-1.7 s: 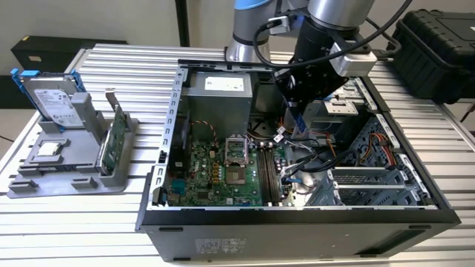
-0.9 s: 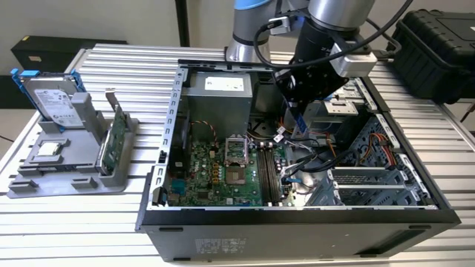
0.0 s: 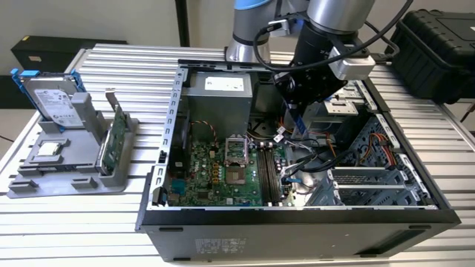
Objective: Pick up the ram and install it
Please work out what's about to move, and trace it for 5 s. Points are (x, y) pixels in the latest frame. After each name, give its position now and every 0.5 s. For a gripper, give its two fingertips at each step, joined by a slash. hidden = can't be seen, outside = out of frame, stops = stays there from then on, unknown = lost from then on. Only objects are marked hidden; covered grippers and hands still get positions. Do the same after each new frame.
blue RAM stick: (297, 119) (296, 120) (296, 121) (296, 123) (296, 124) (296, 125) (296, 126) (295, 127) stops
gripper: (295, 116)/(295, 116) (294, 117)/(294, 117) (294, 117)/(294, 117) (294, 118)/(294, 118) (294, 119)/(294, 119) (293, 120)/(293, 120) (293, 121)/(293, 121) (293, 122)/(293, 122) stops

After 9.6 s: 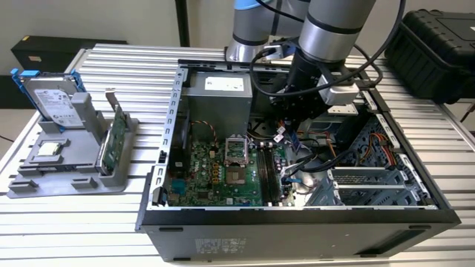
blue RAM stick: (292, 139) (292, 139) (292, 139) (292, 139) (292, 139) (292, 141) (292, 143) (291, 147) (287, 149) (285, 152) (283, 154)
gripper: (290, 131)/(290, 131) (289, 132)/(289, 132) (289, 132)/(289, 132) (289, 132)/(289, 132) (289, 132)/(289, 132) (289, 134)/(289, 134) (290, 137)/(290, 137) (289, 141)/(289, 141) (284, 144)/(284, 144) (278, 146)/(278, 146) (276, 148)/(276, 148)

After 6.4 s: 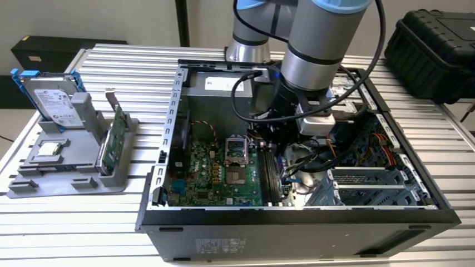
blue RAM stick: (278, 159) (280, 160) (281, 162) (281, 162) (281, 165) (281, 168) (280, 171) (280, 172) stops
gripper: (277, 154)/(277, 154) (278, 156)/(278, 156) (279, 157)/(279, 157) (279, 158)/(279, 158) (280, 161)/(280, 161) (280, 166)/(280, 166) (280, 168)/(280, 168) (280, 169)/(280, 169) stops

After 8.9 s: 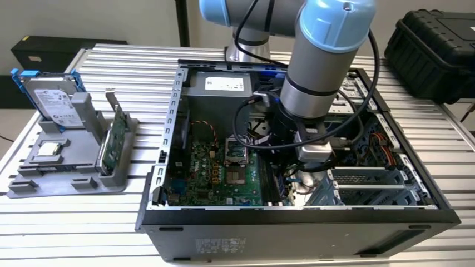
gripper: (277, 174)/(277, 174) (277, 175)/(277, 175) (276, 175)/(276, 175) (276, 176)/(276, 176) (257, 172)/(298, 172) (257, 171)/(298, 172) (258, 165)/(301, 166) (259, 162)/(302, 163) (279, 167)/(279, 167) stops

